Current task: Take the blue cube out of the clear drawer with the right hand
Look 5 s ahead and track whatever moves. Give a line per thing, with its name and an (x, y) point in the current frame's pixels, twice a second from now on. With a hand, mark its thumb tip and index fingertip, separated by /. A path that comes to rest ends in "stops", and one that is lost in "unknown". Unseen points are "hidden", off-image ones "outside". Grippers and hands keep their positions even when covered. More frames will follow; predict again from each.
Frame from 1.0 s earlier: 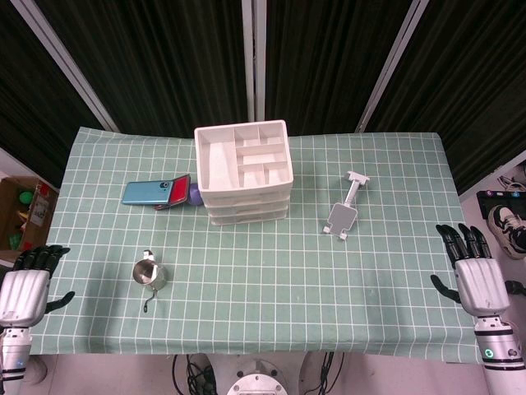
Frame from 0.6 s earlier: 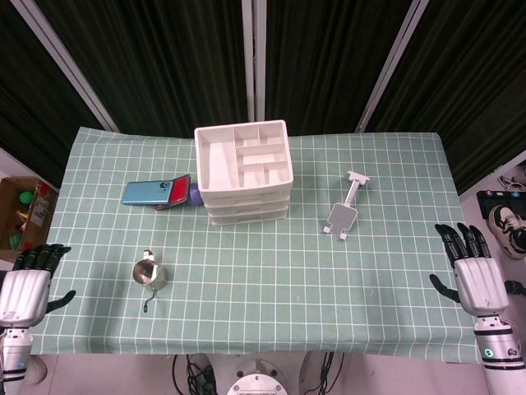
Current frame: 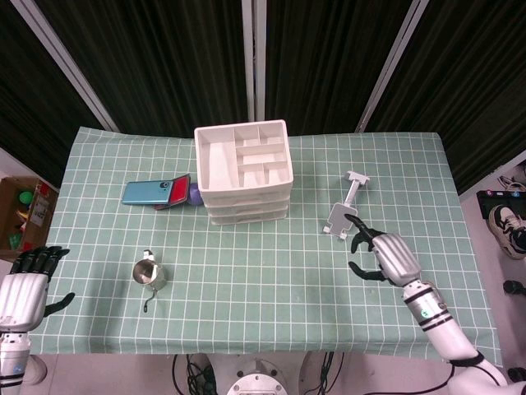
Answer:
blue cube: hidden hidden hidden hidden hidden hidden (221, 225) (221, 225) (221, 225) (222, 238) (225, 251)
clear plastic drawer: (246, 190) (246, 190) (246, 190) (244, 189) (243, 193) (243, 204) (244, 209) (244, 209) (244, 210) (247, 225) (249, 238)
white drawer organizer: (244, 172) (244, 172) (244, 172) (243, 171) (241, 174) (240, 181) stops
right robot hand: (350, 263)/(346, 216) (296, 264)/(282, 219) (259, 253)/(246, 213) (250, 249)/(237, 211) (249, 251)/(234, 215) (255, 263)/(236, 229) (261, 268)/(240, 236) (267, 256)/(250, 224) (269, 248)/(254, 223) (274, 260)/(258, 242) (280, 276)/(263, 244)

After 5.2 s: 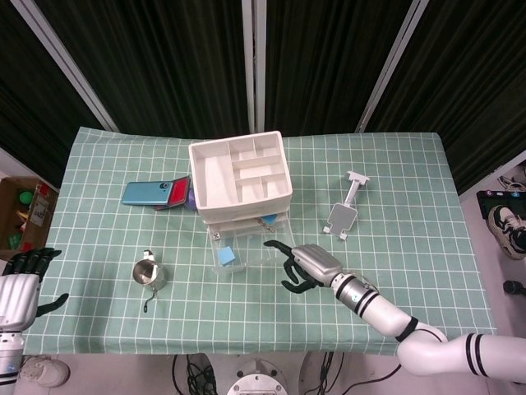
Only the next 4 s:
blue cube: (226, 256) (226, 256) (226, 256) (226, 256) (224, 254) (230, 249) (266, 261) (297, 285) (290, 290)
right robot hand: (283, 282)/(265, 244) (263, 255)/(248, 232) (244, 256)/(228, 235) (235, 262)/(218, 239) (232, 260)/(220, 240) (237, 255)/(229, 240) (273, 266)/(264, 251) (305, 290)/(289, 268) (302, 293)/(276, 262)

